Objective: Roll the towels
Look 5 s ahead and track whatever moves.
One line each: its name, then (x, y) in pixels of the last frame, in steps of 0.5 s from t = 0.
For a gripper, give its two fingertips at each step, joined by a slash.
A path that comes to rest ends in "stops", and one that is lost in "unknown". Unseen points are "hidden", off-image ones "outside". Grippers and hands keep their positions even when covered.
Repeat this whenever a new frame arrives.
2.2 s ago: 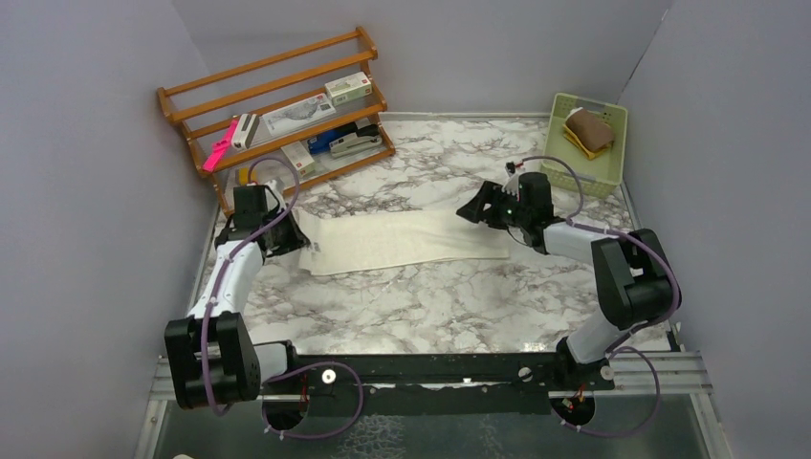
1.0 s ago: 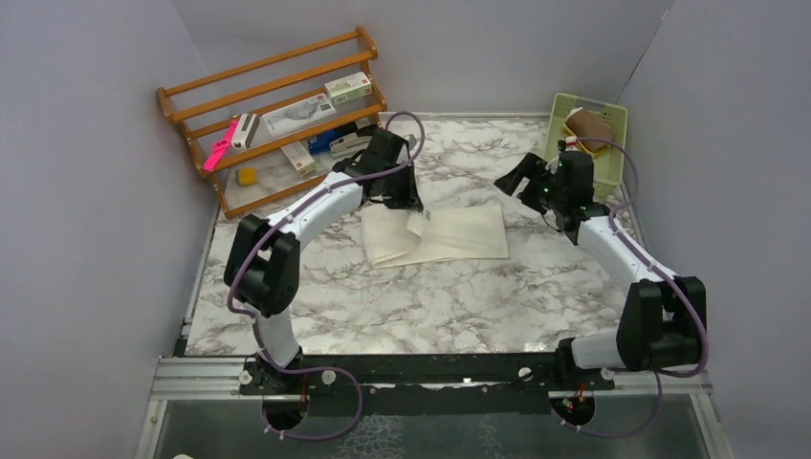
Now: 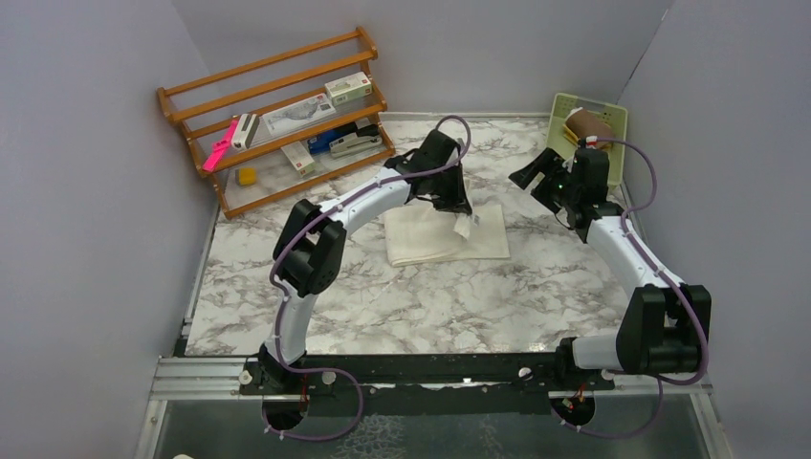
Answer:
cream white towel: (445, 235) (451, 236) (452, 236) (452, 236) (452, 236) (457, 231) (460, 219) (460, 213) (459, 212) (454, 214) (441, 219)
robot's left gripper: (469, 212)/(470, 212) (485, 214)/(485, 214) (478, 233)/(504, 225) (452, 198)/(484, 201) (410, 214)/(425, 213) (401, 224)/(409, 222) (411, 237)/(418, 235) (408, 274)/(420, 272) (428, 226)/(428, 226) (434, 245)/(434, 245) (420, 241)/(421, 241)
robot's right gripper: (512, 176)/(533, 192) (514, 176)/(535, 192) (515, 177)/(536, 193) (515, 177)/(537, 191) (453, 213)/(464, 216) (479, 233)/(480, 233) (479, 215)/(480, 215) (455, 194)/(457, 194) (462, 191)/(463, 191) (459, 250)/(460, 250) (459, 253)/(460, 253)

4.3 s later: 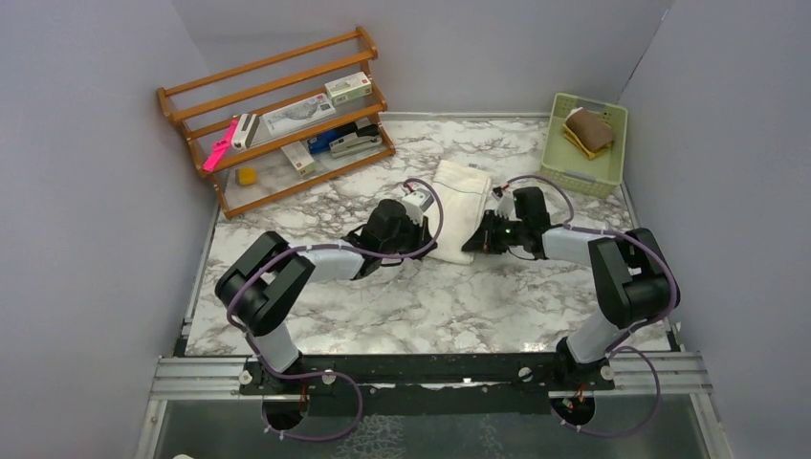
cream white towel: (457, 212) (445, 218) (433, 223) (425, 227) (423, 227) (423, 227) (423, 227) (418, 225) (414, 231) stops
robot's left gripper: (436, 244)/(437, 244) (421, 239)/(421, 239) (418, 254)/(419, 254) (408, 269)/(408, 269) (383, 249)/(395, 250) (373, 251)/(385, 251) (368, 255)/(380, 254) (366, 253)/(379, 253) (373, 253)/(383, 254) (381, 258)/(387, 259) (389, 260)/(392, 260)
robot's right gripper: (462, 248)/(463, 248) (459, 253)/(460, 253) (459, 253)/(460, 253) (451, 257)/(455, 257) (436, 278)/(452, 244) (437, 284)/(434, 254) (433, 276)/(430, 263) (419, 267)/(419, 265) (397, 272)/(397, 271) stops

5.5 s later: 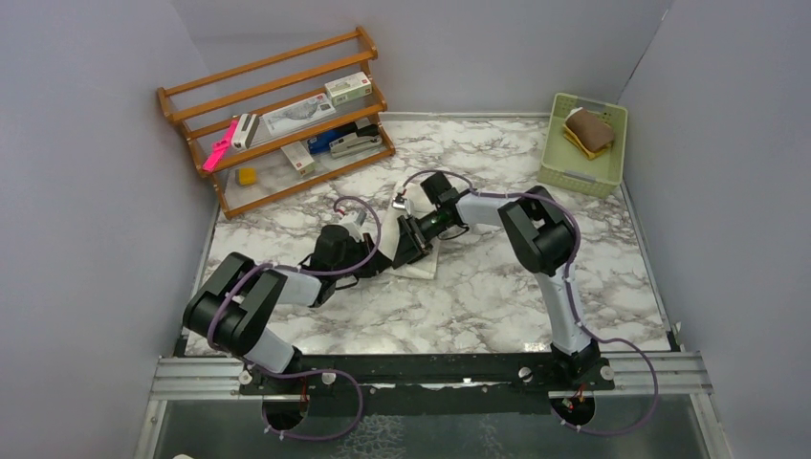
robot's right gripper: (394, 267)/(398, 268) (421, 234)/(443, 211) (412, 271)/(417, 254) (391, 262)/(391, 260) (407, 260)/(407, 258) (411, 259)/(414, 252) (400, 274)/(402, 258) (401, 274)/(403, 254) (395, 272)/(395, 257) (403, 265)/(404, 253) (403, 259)/(404, 248)

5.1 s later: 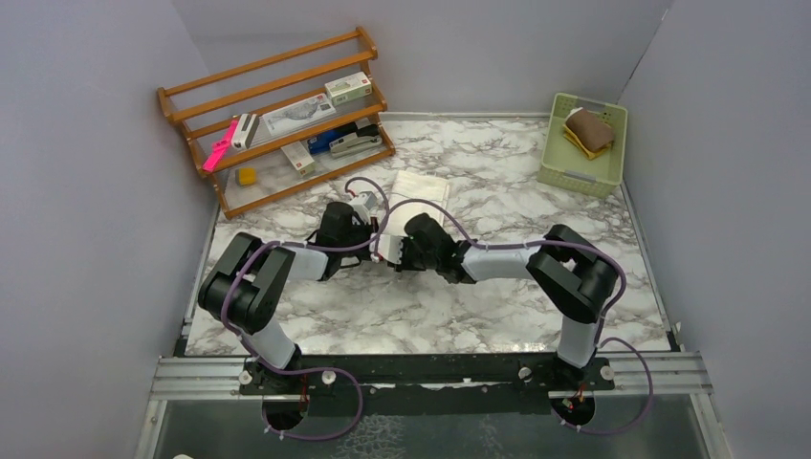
robot's left gripper: (393, 247)/(393, 247) (359, 224)/(363, 223) (350, 226)/(357, 225) (381, 245)/(388, 245) (389, 245)/(395, 245) (396, 247)/(401, 247) (397, 244)/(403, 244) (398, 242)/(403, 242) (398, 242)/(403, 242) (390, 242)/(395, 241) (384, 241)/(390, 240)
robot's right gripper: (402, 256)/(403, 249) (398, 252)/(399, 250) (396, 267)/(397, 266) (402, 249)/(403, 249) (402, 258)/(402, 259) (402, 258)/(407, 259) (414, 256)/(425, 239) (407, 276)/(411, 257) (405, 259)/(406, 253) (404, 264)/(406, 255) (401, 259)/(402, 258)

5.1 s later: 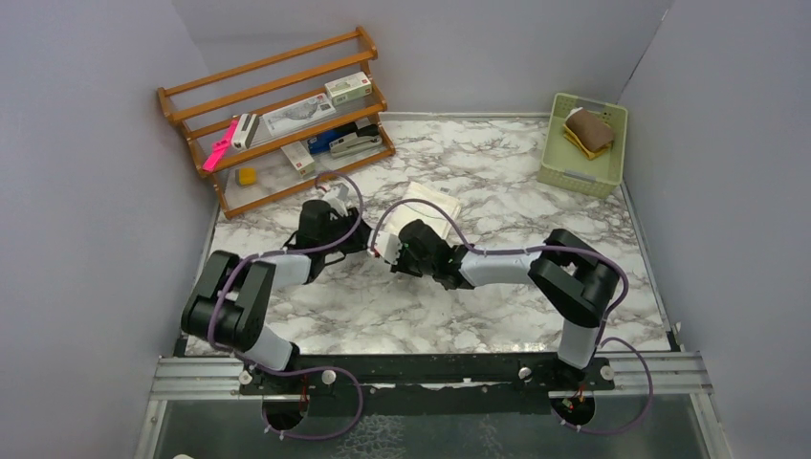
cream white towel: (421, 223) (414, 236) (407, 252) (408, 253) (409, 251) (414, 248) (415, 246) (407, 254) (397, 263) (408, 257) (414, 255)
robot's left gripper: (374, 236)/(381, 235) (339, 208)/(355, 206) (347, 237)/(361, 234) (374, 242)/(385, 240) (384, 253)/(391, 251) (387, 248)/(393, 247) (388, 247)/(393, 246) (380, 245)/(387, 244) (350, 219)/(361, 218) (368, 250)/(378, 249) (388, 252)/(397, 250)
robot's right gripper: (400, 260)/(401, 259) (389, 273)/(390, 271) (391, 266)/(392, 265) (400, 266)/(400, 266) (401, 264)/(401, 264) (403, 253)/(415, 243) (398, 283)/(406, 256) (400, 262)/(401, 259) (391, 277)/(393, 274) (401, 265)/(403, 265) (400, 266)/(402, 267)

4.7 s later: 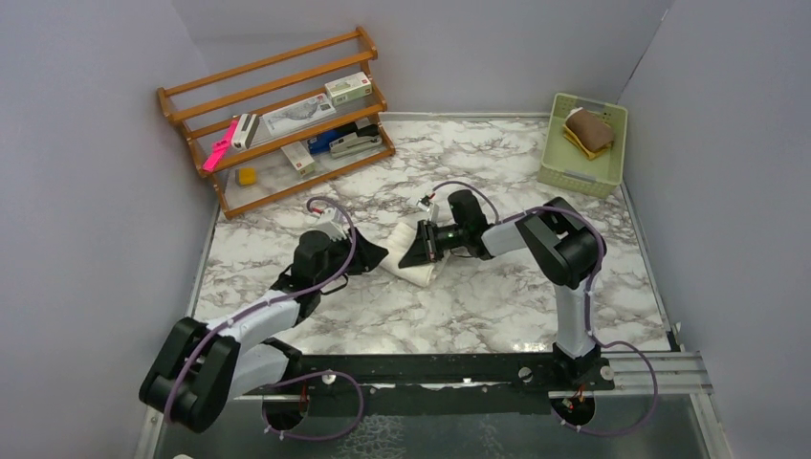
cream white towel: (413, 255) (415, 255) (418, 255) (420, 255) (421, 254) (420, 254) (401, 268) (404, 272) (407, 278) stops
robot's left gripper: (377, 251)/(387, 250) (391, 247)/(400, 246) (395, 244)/(402, 243) (395, 243)/(403, 242) (396, 242)/(403, 242) (395, 242)/(402, 241) (357, 221)/(367, 219) (371, 240)/(381, 239) (397, 251)/(406, 250) (402, 254)/(411, 253) (405, 251)/(414, 250)
robot's right gripper: (400, 267)/(401, 267) (401, 265)/(405, 264) (407, 274)/(416, 258) (393, 280)/(410, 244) (397, 281)/(409, 253) (397, 284)/(408, 264) (398, 277)/(401, 274) (402, 271)/(404, 269) (407, 278)/(409, 277) (410, 263)/(428, 237) (401, 320)/(406, 282)

